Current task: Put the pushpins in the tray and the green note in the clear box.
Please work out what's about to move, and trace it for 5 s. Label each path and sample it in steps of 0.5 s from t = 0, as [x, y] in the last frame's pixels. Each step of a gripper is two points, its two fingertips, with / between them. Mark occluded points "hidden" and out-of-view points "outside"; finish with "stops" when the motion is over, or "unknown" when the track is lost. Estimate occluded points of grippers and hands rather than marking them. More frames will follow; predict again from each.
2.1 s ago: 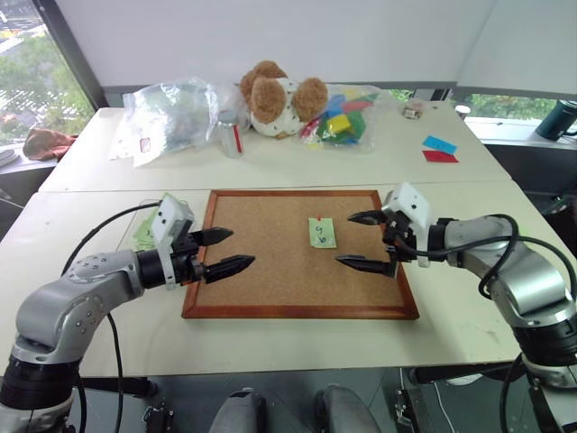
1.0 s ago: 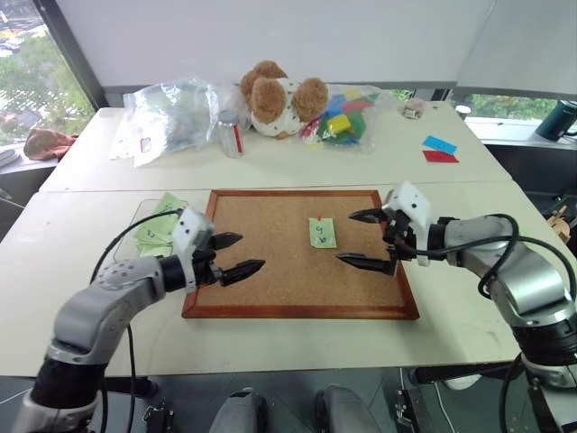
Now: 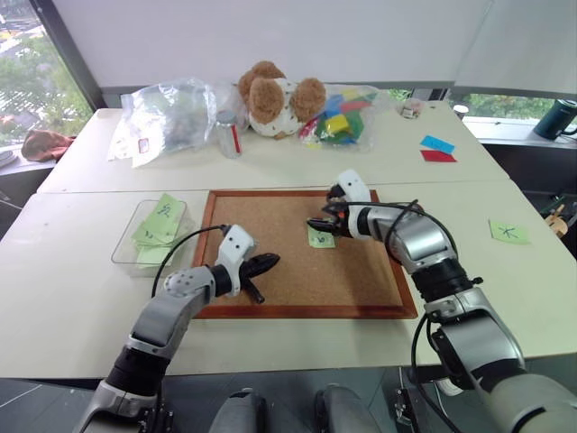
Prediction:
right gripper: [320, 209]/[307, 222] [320, 203]/[311, 211] [319, 195]/[317, 198] [348, 188]/[340, 193] [378, 186]/[362, 196] [408, 185]/[383, 198] [351, 216]/[333, 236] [351, 216]/[338, 233] [373, 201]/[365, 211] [396, 187]/[393, 190] [406, 205]/[400, 209]

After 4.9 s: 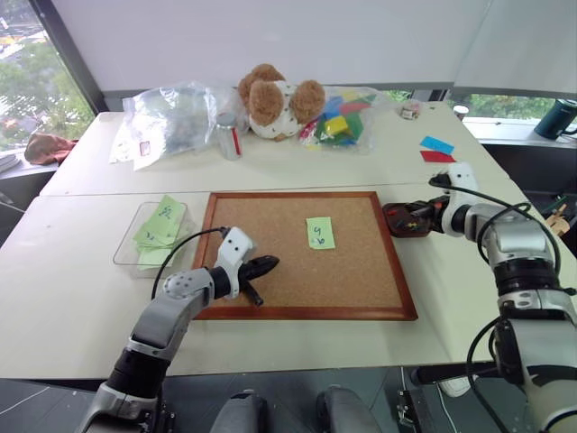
green paper note: [319, 233] [319, 233] [319, 233] [319, 233] [319, 233] [317, 223] [317, 214] [309, 213] [304, 214] [298, 215] [295, 223]
left gripper: [279, 258]/[279, 260] [277, 259]/[278, 261] [277, 259]/[278, 261] [277, 259]/[278, 261] [277, 259]/[278, 261] [283, 238]/[283, 241] [294, 203]/[291, 209] [306, 191]/[302, 198] [311, 201]/[307, 206] [316, 212]/[313, 215] [307, 217]/[305, 220]
right gripper: [405, 206]/[403, 208] [412, 203]/[387, 212] [370, 194]/[347, 217] [331, 225]/[311, 248] [315, 237]/[310, 244] [311, 231]/[310, 234] [312, 223]/[311, 226] [305, 225]/[305, 227] [303, 225]/[302, 228] [300, 226]/[299, 228] [306, 207]/[305, 210]

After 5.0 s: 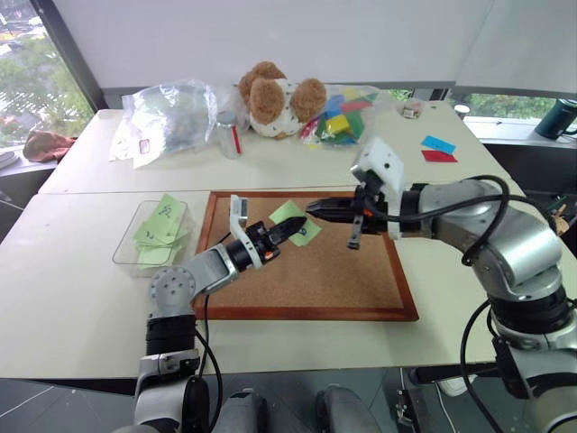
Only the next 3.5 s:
green paper note: [295, 223] [288, 217] [287, 215] [283, 213] [261, 200] [219, 212] [176, 224] [151, 231]
left gripper: [307, 217]/[305, 220] [299, 212]/[298, 215] [298, 209]/[296, 213] [293, 207]/[292, 210] [272, 191]/[269, 196] [231, 197]/[218, 209] [189, 203]/[168, 223] [160, 200]/[131, 226]
right gripper: [306, 207]/[305, 210] [377, 180]/[376, 183] [411, 197]/[405, 202] [410, 196]/[385, 213] [367, 187]/[350, 217] [352, 195]/[338, 231] [337, 204]/[326, 244] [327, 209]/[319, 252]

